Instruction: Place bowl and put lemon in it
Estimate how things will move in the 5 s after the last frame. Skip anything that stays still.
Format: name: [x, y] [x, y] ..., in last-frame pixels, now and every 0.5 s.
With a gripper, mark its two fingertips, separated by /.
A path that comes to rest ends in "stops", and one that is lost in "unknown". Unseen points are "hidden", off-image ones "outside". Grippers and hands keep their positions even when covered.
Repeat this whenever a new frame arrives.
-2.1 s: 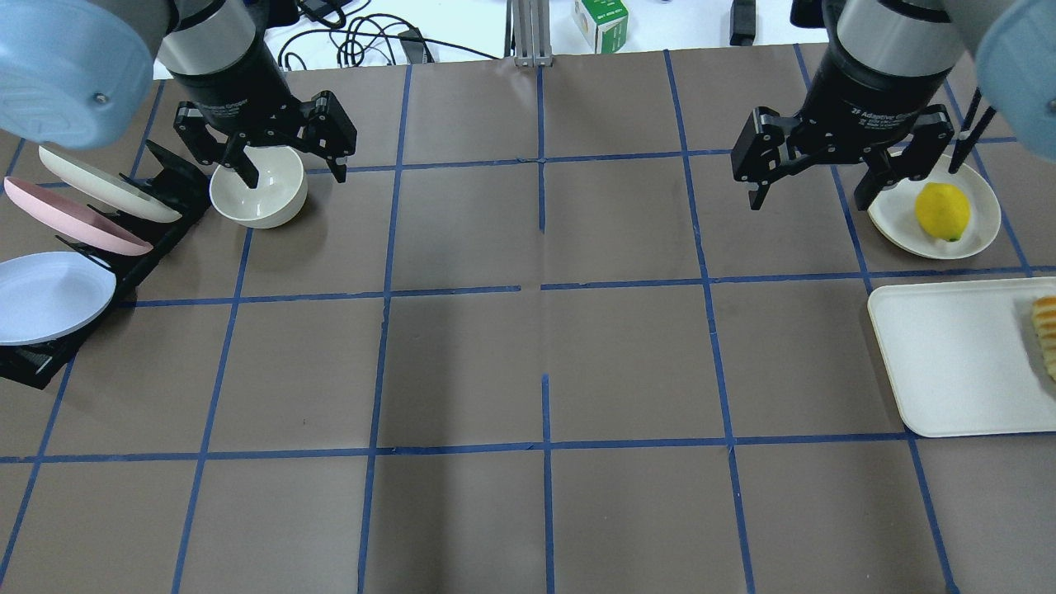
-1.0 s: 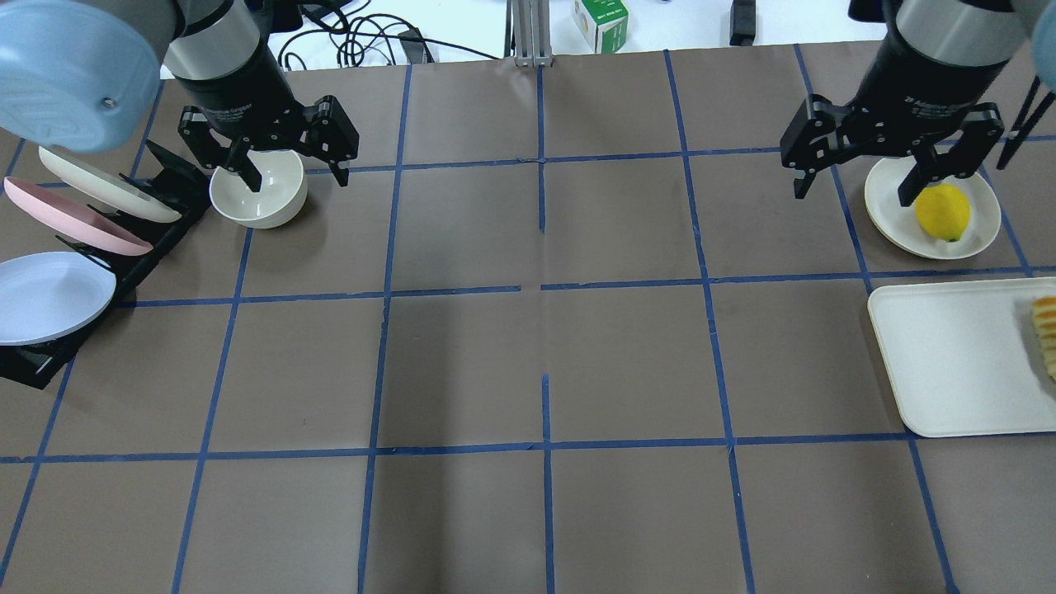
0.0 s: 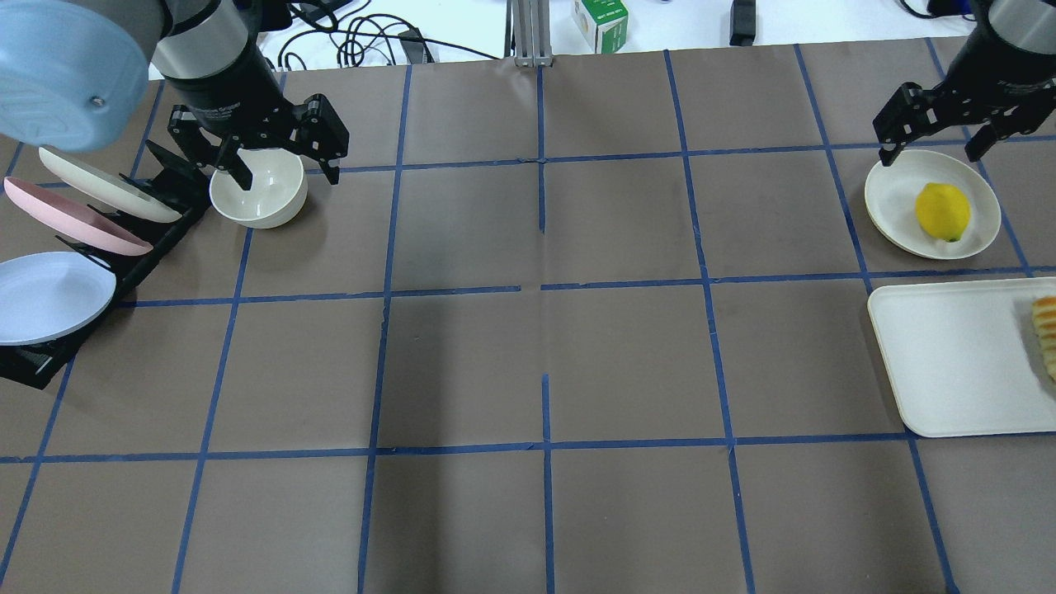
white bowl: [257, 186] [257, 186] [257, 186] [257, 186] [257, 186] [257, 186] [262, 185] [268, 186] [286, 175] [392, 184] [493, 209]
yellow lemon: [942, 211] [942, 211] [942, 211] [942, 211] [944, 213] [975, 204] [959, 188] [926, 185] [924, 182] [911, 178] [865, 182]
robot's left gripper: [254, 184]/[333, 178] [216, 175]/[288, 168] [187, 172]/[251, 166] [179, 180]/[235, 177] [192, 190]/[242, 187] [209, 198]/[243, 196] [222, 196]/[237, 196] [231, 192]/[231, 192] [253, 184]/[253, 184] [355, 193]/[355, 193] [458, 222]/[458, 222]
robot's right gripper: [887, 161]/[967, 157] [951, 162]/[1022, 150] [948, 190]/[1011, 181] [923, 214]/[980, 207] [923, 219]/[968, 214] [953, 212]/[994, 206] [936, 194]/[982, 189] [898, 189]/[947, 187] [896, 186]/[944, 184] [885, 183]/[934, 181] [839, 185]/[889, 185]

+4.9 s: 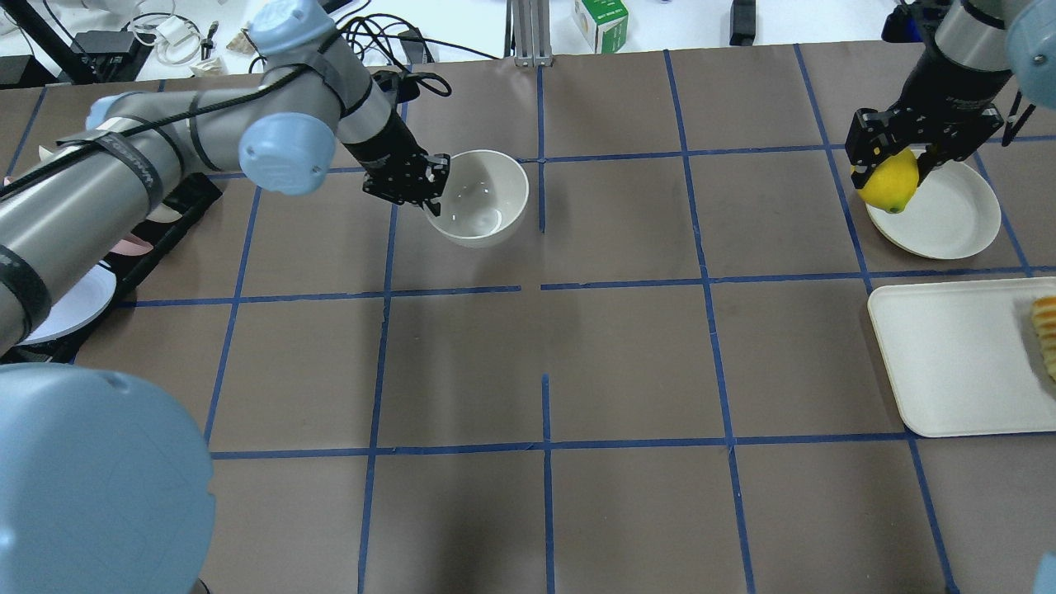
white bowl: [477, 198] [532, 237] [541, 253] stops
yellow lemon: [888, 180] [810, 187] [745, 197] [670, 205] [614, 223] [568, 245] [542, 260] [541, 266] stops
robot's left gripper: [435, 210]/[435, 210] [491, 251]/[491, 251] [493, 262]/[500, 261] [428, 230]/[482, 218] [354, 196]/[418, 186] [312, 182]/[380, 171] [282, 178]/[357, 170] [279, 179]/[355, 170] [279, 180]/[355, 171] [265, 180]/[344, 173] [256, 182]/[336, 176]
robot's right gripper: [859, 184]/[908, 183] [781, 192]/[831, 193] [713, 203]/[763, 205] [654, 210]/[701, 214] [575, 225]/[619, 231] [539, 248]/[580, 251] [523, 259]/[562, 261] [523, 265]/[561, 267] [525, 273]/[563, 275] [524, 272]/[565, 274] [531, 249]/[590, 249]

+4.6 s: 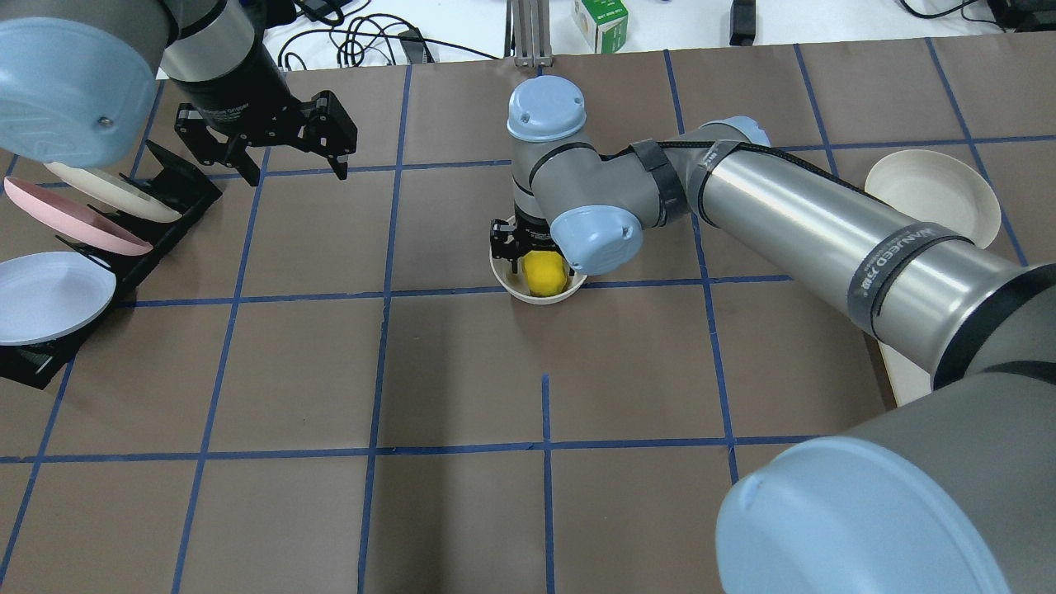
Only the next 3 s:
robot's right gripper: [522, 271]/[567, 273] [535, 242]/[596, 242] [612, 192]/[683, 188] [710, 177]/[793, 177] [720, 194]/[809, 196] [721, 196]/[810, 200] [731, 193]/[820, 199]

